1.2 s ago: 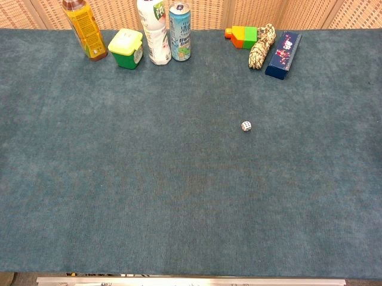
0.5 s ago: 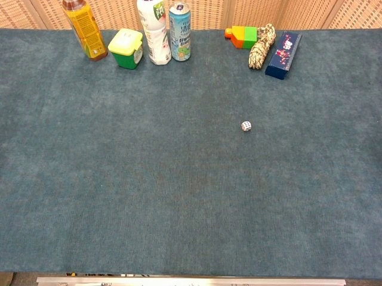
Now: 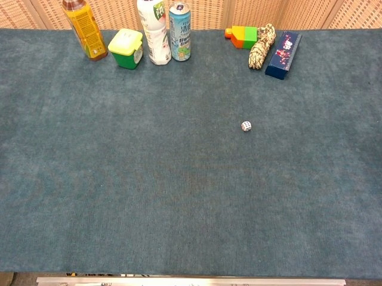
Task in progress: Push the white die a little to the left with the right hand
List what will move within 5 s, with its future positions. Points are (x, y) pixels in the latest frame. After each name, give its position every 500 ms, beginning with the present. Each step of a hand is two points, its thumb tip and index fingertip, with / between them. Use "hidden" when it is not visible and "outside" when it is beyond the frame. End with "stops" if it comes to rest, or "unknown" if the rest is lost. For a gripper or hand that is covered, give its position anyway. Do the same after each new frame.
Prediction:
white die: (246, 126) (246, 126) (246, 126) (246, 126) (244, 126) (230, 130) (229, 132) (230, 134) (228, 136) (226, 140) (226, 140)
five-fingered robot hand: outside (347, 108)/(315, 78) (301, 127)/(272, 105) (278, 141)/(252, 124) (274, 141)/(249, 123) (257, 144)/(230, 125) (258, 143)/(230, 125) (261, 143)/(234, 125) (257, 148)/(229, 131) (256, 151)/(226, 133) (320, 107)/(295, 71)

